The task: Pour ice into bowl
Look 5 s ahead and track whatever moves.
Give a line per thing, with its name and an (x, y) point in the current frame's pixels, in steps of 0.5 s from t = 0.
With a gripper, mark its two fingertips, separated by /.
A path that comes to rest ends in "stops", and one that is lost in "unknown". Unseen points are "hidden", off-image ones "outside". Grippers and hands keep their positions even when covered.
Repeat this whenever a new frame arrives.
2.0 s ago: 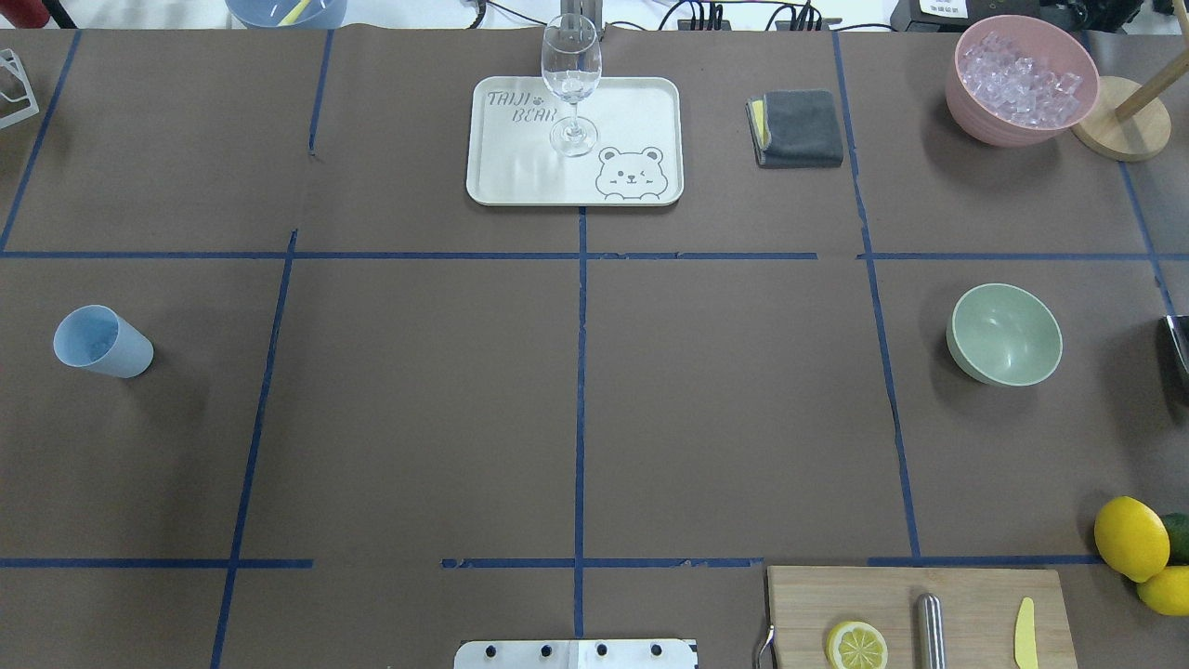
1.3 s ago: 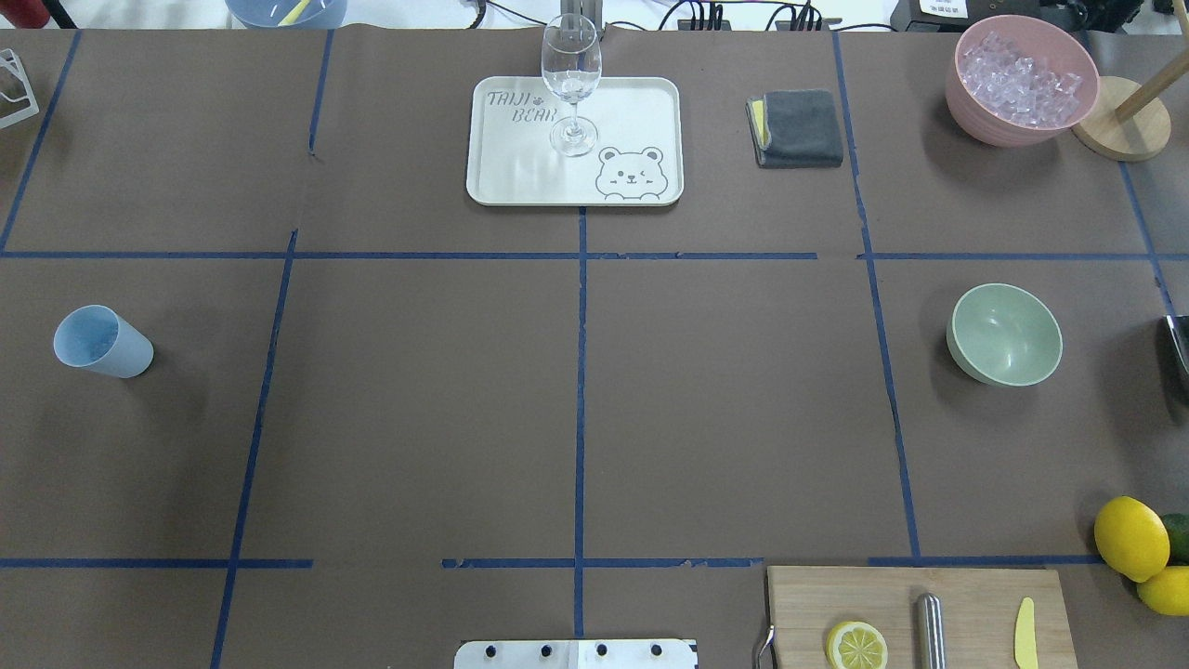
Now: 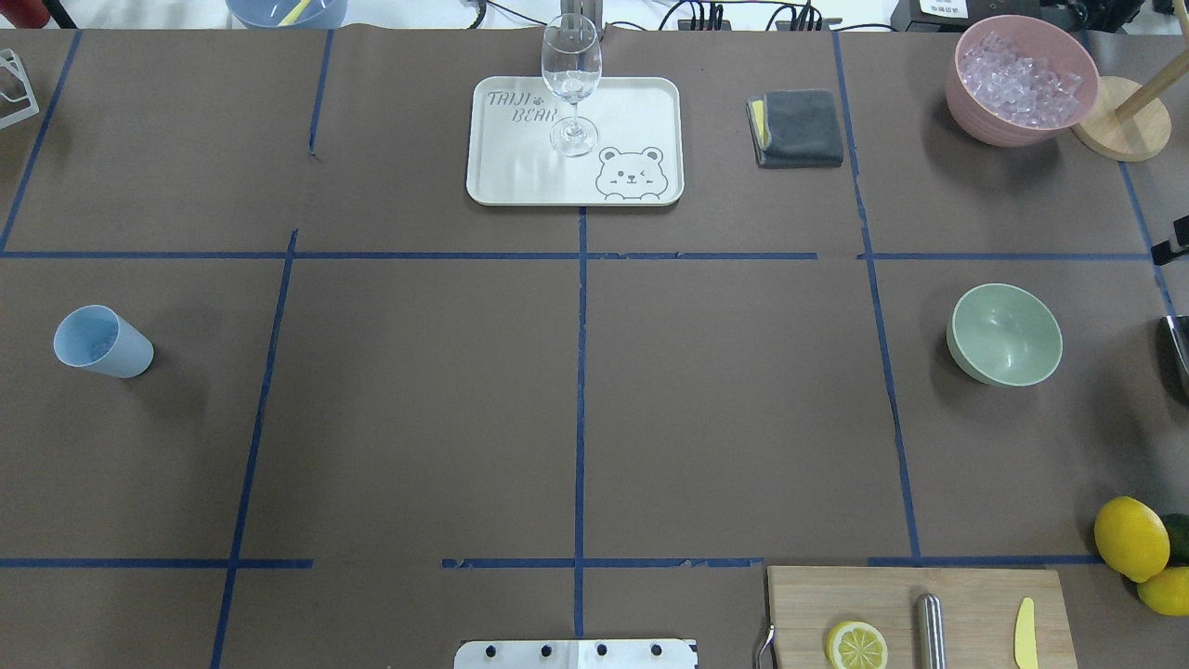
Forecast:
green bowl: (1003, 334) (1003, 334) (1003, 334) (1003, 334) (998, 335) (968, 330) (865, 292) (669, 303) (501, 316) (466, 333) (432, 349)
robot's left gripper: outside outside outside/(16, 263) outside/(62, 284) (5, 287)/(80, 292) (17, 296)/(93, 304) (5, 348)/(80, 355) (29, 390)/(104, 392) (51, 409)/(124, 408) (54, 400)/(128, 399) (73, 390)/(145, 389)
robot's right gripper: (1152, 260)/outside (1033, 287)/(1097, 297) (1013, 313)/(1076, 321) (1018, 336)/(1075, 342) (1041, 346)/(1048, 346) (1013, 341)/(1016, 341) (896, 310)/(899, 311) (710, 326)/(713, 327) (552, 334)/(556, 335) (486, 349)/(489, 350) (466, 359)/(481, 362)

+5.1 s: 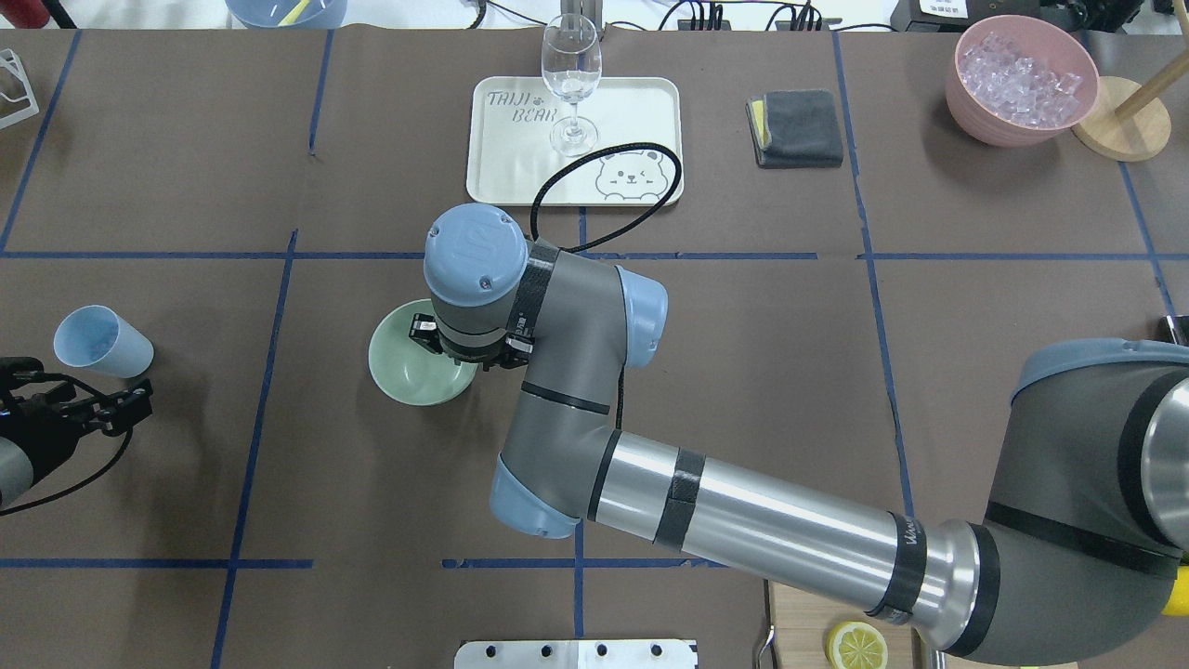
light blue cup: (102, 342) (102, 342) (102, 342) (102, 342) (102, 342) (102, 341) (100, 338) (99, 328) (130, 295) (165, 259) (208, 238)
robot's left gripper: (74, 386)/(146, 384) (64, 371)/(137, 369) (88, 366)/(159, 364) (94, 362)/(163, 360) (90, 358)/(158, 356) (91, 354)/(154, 352) (82, 343)/(145, 340) (82, 334)/(142, 331) (83, 295)/(140, 295) (136, 261)/(194, 264) (196, 226)/(257, 236)
robot's right gripper: (460, 358)/(485, 363) (432, 347)/(502, 364) (418, 335)/(490, 353) (417, 321)/(490, 340) (417, 318)/(490, 337) (420, 313)/(494, 333) (455, 300)/(528, 321) (470, 295)/(542, 316) (522, 288)/(592, 311) (561, 284)/(630, 308) (575, 283)/(644, 307)

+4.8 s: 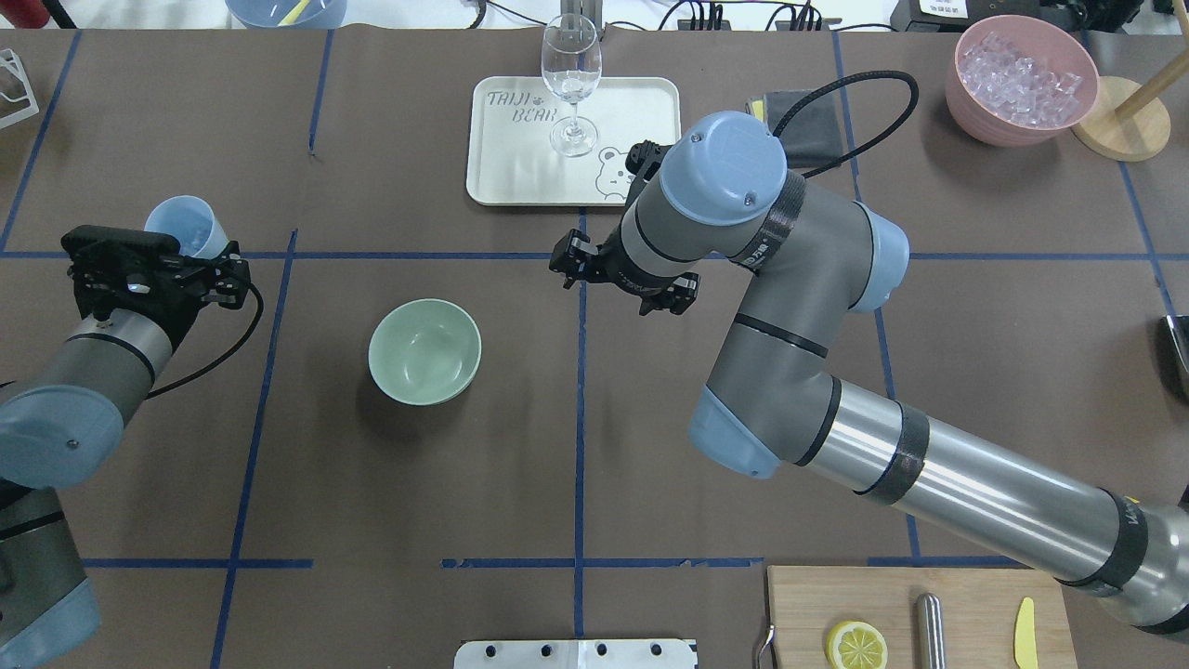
light blue cup: (190, 234) (247, 246) (305, 259) (315, 289) (326, 320) (335, 344) (342, 332) (339, 307) (338, 288) stops
robot's left gripper: (176, 239)/(236, 246) (213, 229)/(275, 243) (269, 258)/(325, 281) (286, 274)/(335, 303) (315, 309)/(349, 344) (311, 318)/(333, 357) (321, 304)/(338, 344) (319, 274)/(331, 315) (333, 252)/(348, 293) (331, 252)/(345, 293) (315, 259)/(319, 298)
robot's right gripper: (570, 283)/(639, 307) (581, 279)/(650, 303) (610, 277)/(679, 303) (629, 281)/(698, 306) (630, 281)/(699, 306) (630, 279)/(699, 304) (631, 277)/(700, 303) (630, 274)/(699, 300) stops

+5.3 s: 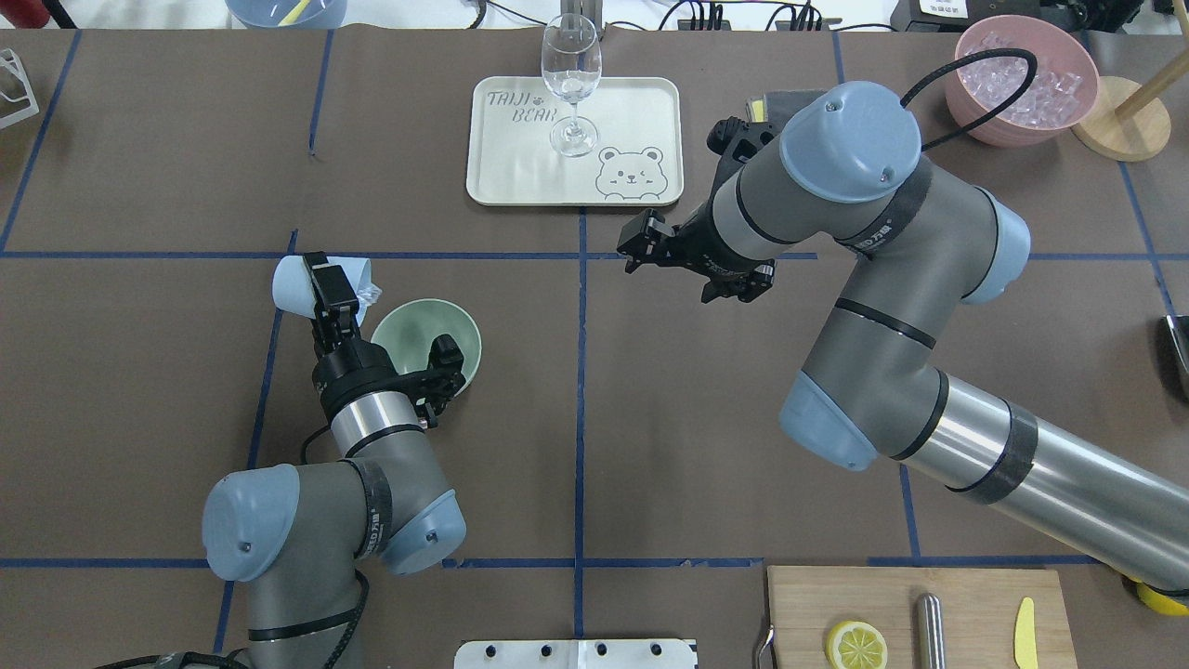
light blue cup: (323, 288) (324, 276) (324, 266) (320, 262) (312, 252) (290, 251) (241, 263) (175, 280) (127, 296) (90, 299) (81, 299)
clear ice cubes: (366, 294) (402, 334) (428, 363) stops
robot's left gripper: (313, 257)/(313, 297) (318, 243)/(313, 283) (319, 237)/(313, 277) (310, 232)/(311, 272) (293, 223)/(309, 262) (265, 219)/(293, 256) (215, 227)/(255, 260) (134, 258)/(188, 287) (101, 278)/(160, 305) (69, 282)/(129, 306) (71, 289)/(128, 304)
robot's right gripper: (631, 266)/(700, 294) (630, 266)/(700, 294) (629, 267)/(699, 295) (627, 267)/(698, 295) (625, 267)/(695, 295) (621, 268)/(692, 296) (614, 276)/(685, 303) (590, 296)/(661, 322) (577, 301)/(649, 327) (567, 299)/(639, 325) (557, 296)/(630, 321)

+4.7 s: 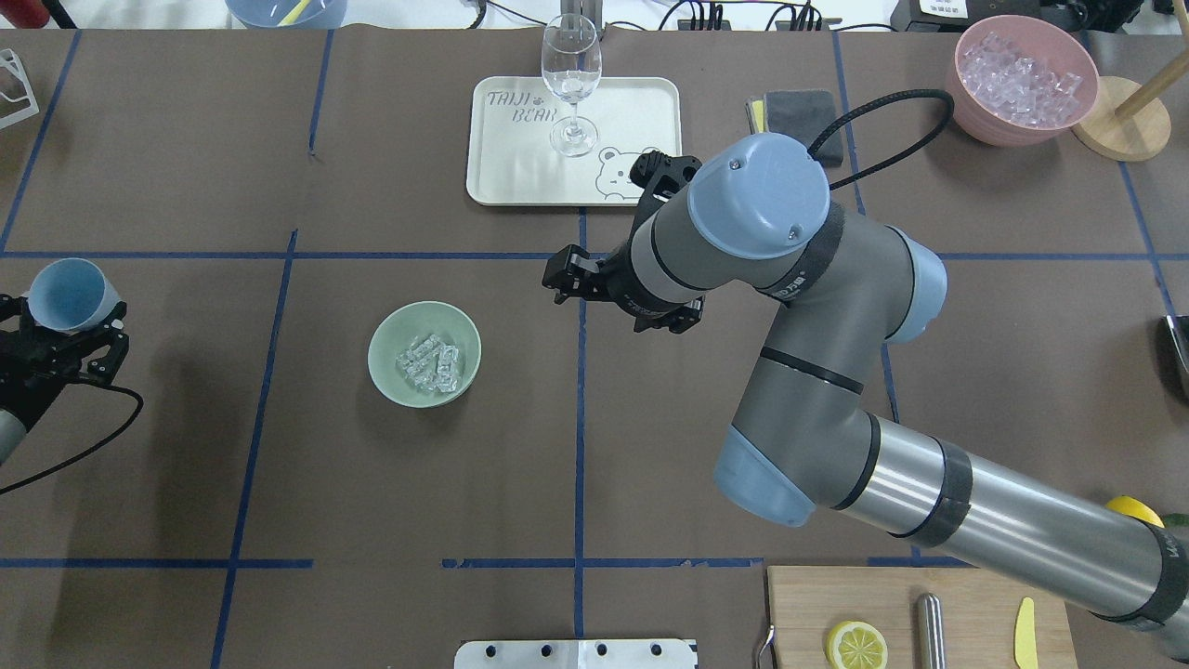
light blue cup: (76, 299) (85, 300) (91, 304) (96, 314) (115, 327) (102, 338) (76, 348) (84, 358) (91, 368) stops
robot's left gripper: (64, 284)/(123, 305) (78, 293)/(133, 304) (85, 298)/(140, 308) (85, 309)/(138, 320) (112, 324)/(160, 336) (96, 340)/(143, 353) (77, 346)/(125, 358) (72, 348)/(131, 362) (63, 349)/(129, 365) (60, 352)/(125, 368) (51, 356)/(116, 372)
robot's right gripper: (561, 297)/(633, 323) (556, 297)/(628, 322) (523, 307)/(596, 330) (485, 308)/(556, 331) (471, 304)/(541, 327) (468, 309)/(538, 331) (465, 319)/(535, 341) (464, 322)/(534, 344) (464, 323)/(534, 345) (464, 330)/(534, 351) (448, 346)/(517, 365)

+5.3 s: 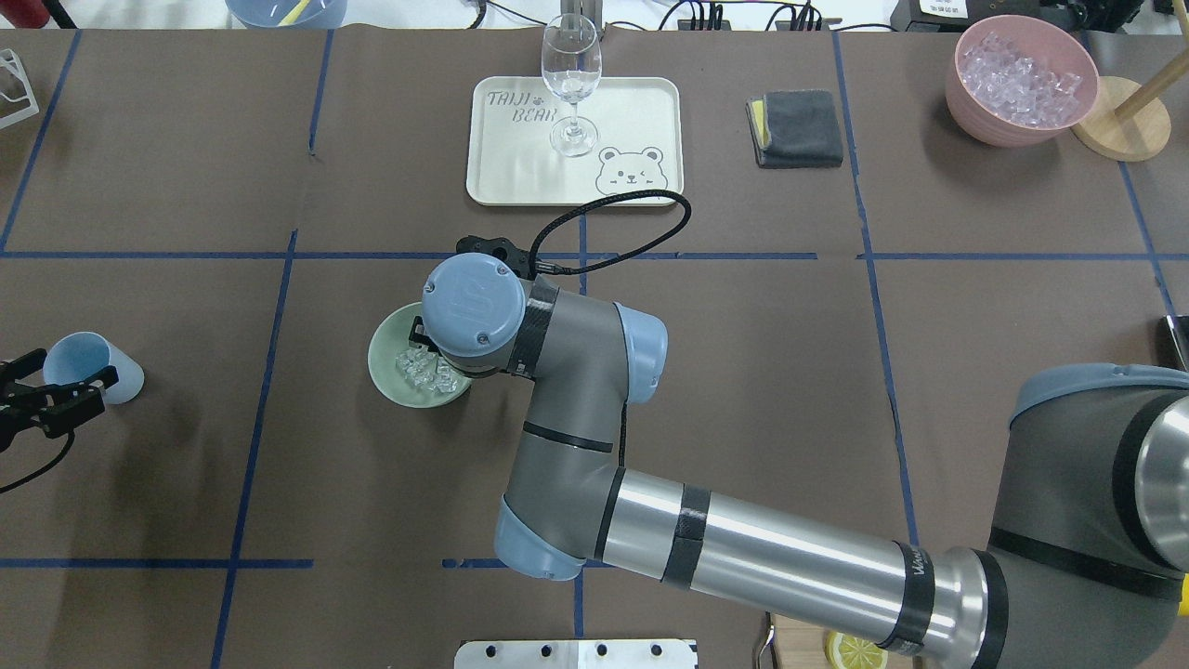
green bowl: (424, 353) (419, 354) (414, 354) (409, 355) (474, 331) (548, 304) (624, 277) (783, 294) (953, 321) (1007, 353) (1022, 361)
clear ice cubes: (429, 364) (425, 365) (421, 365) (417, 366) (477, 345) (547, 320) (619, 296) (769, 311) (940, 337) (994, 370) (1003, 372)
robot's left gripper: (49, 355)/(114, 372) (46, 355)/(111, 373) (43, 354)/(108, 372) (34, 349)/(98, 367) outside/(56, 335) outside/(68, 292) outside/(46, 265) outside outside stops
robot's right gripper: (445, 349)/(513, 367) (450, 357)/(513, 373) (462, 365)/(493, 373) (465, 367)/(468, 367) (450, 347)/(453, 348) (539, 324)/(543, 324) (675, 291)/(679, 291) (822, 301)/(825, 301) (995, 323)/(999, 323) (1056, 357)/(1059, 357) (1059, 356)/(1064, 356)

